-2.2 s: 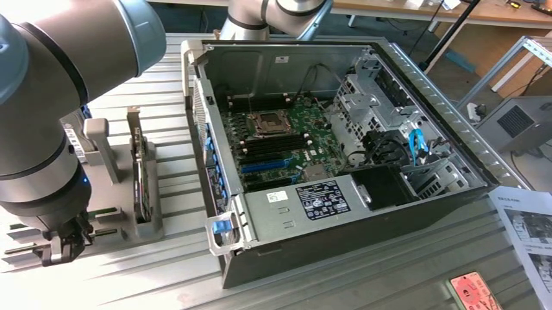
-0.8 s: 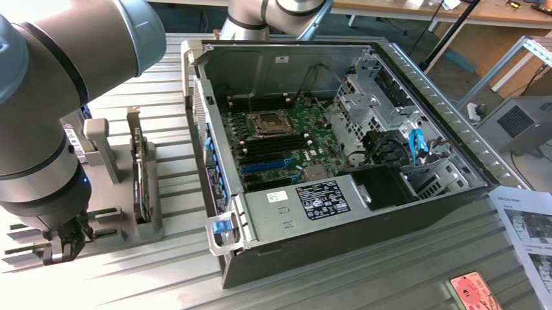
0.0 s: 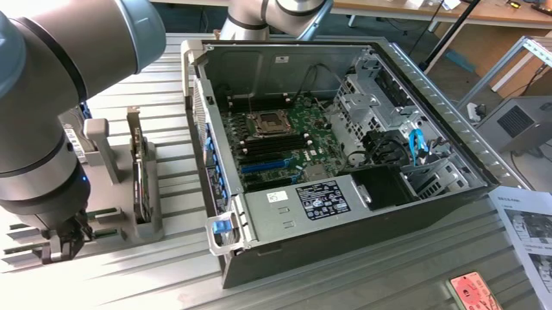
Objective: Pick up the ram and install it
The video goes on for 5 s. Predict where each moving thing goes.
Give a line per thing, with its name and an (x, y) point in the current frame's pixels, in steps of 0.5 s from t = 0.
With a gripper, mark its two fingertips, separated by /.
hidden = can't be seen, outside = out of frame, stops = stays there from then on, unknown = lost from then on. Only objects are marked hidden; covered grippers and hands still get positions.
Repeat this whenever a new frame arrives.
green RAM stick: (62, 242) (61, 241) (60, 241) (59, 239) (57, 238) (56, 236) (54, 235) (52, 233) (50, 231) (48, 228) (46, 226)
gripper: (90, 239)/(89, 241) (89, 238)/(89, 240) (88, 237)/(88, 238) (87, 236)/(86, 237) (85, 234)/(85, 236) (84, 233)/(84, 234) (83, 231)/(82, 232) (81, 228)/(81, 230) (80, 227)/(80, 228) (77, 223)/(77, 225) (76, 221)/(76, 223)

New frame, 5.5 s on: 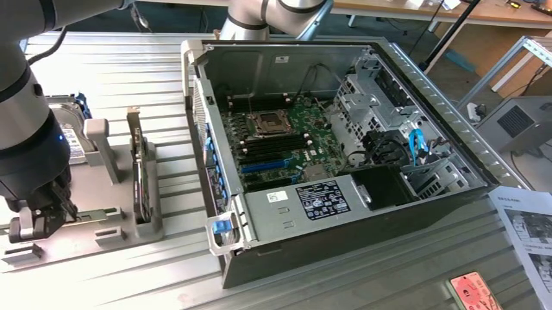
green RAM stick: (44, 223) (42, 221) (41, 219) (39, 217) (37, 215) (35, 213) (34, 212) (33, 210) stops
gripper: (74, 219)/(74, 221) (72, 217)/(72, 218) (71, 215)/(71, 217) (69, 213)/(69, 215) (68, 211)/(68, 213) (66, 209)/(66, 211) (65, 207)/(64, 209) (63, 205)/(63, 207) stops

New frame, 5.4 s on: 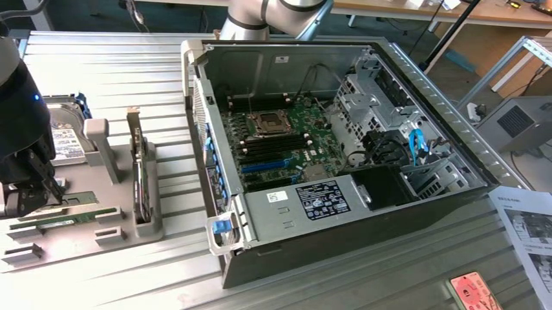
green RAM stick: (29, 206) (27, 204) (26, 202) (24, 199) (21, 195) (17, 190) (14, 186) (11, 183) (8, 181) stops
gripper: (60, 202)/(60, 203) (58, 199)/(58, 201) (57, 197)/(56, 199) (55, 195)/(54, 197) (52, 192)/(52, 194) (48, 186)/(47, 188) (44, 182)/(44, 184) (41, 178)/(40, 179) (38, 174)/(38, 176) stops

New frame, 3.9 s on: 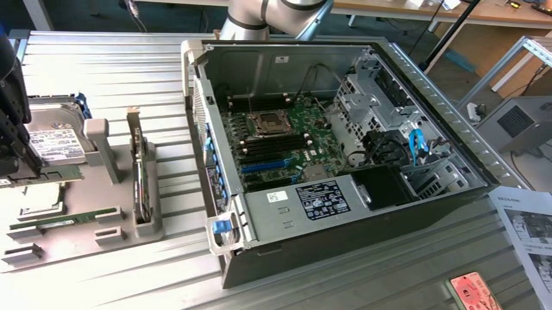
green RAM stick: (9, 181) (8, 179) (7, 178) (6, 177) (9, 176) (13, 175) (17, 174) (23, 173) (28, 172) (34, 171) (39, 170)
gripper: (39, 175)/(38, 177) (37, 172)/(36, 174) (35, 171)/(35, 173) (36, 171)/(35, 173) (39, 171)/(38, 172) (44, 170)/(43, 172) (49, 169)/(48, 171) (55, 168)/(54, 170) (61, 167)/(60, 169) (67, 167)/(66, 168) (72, 166)/(72, 168)

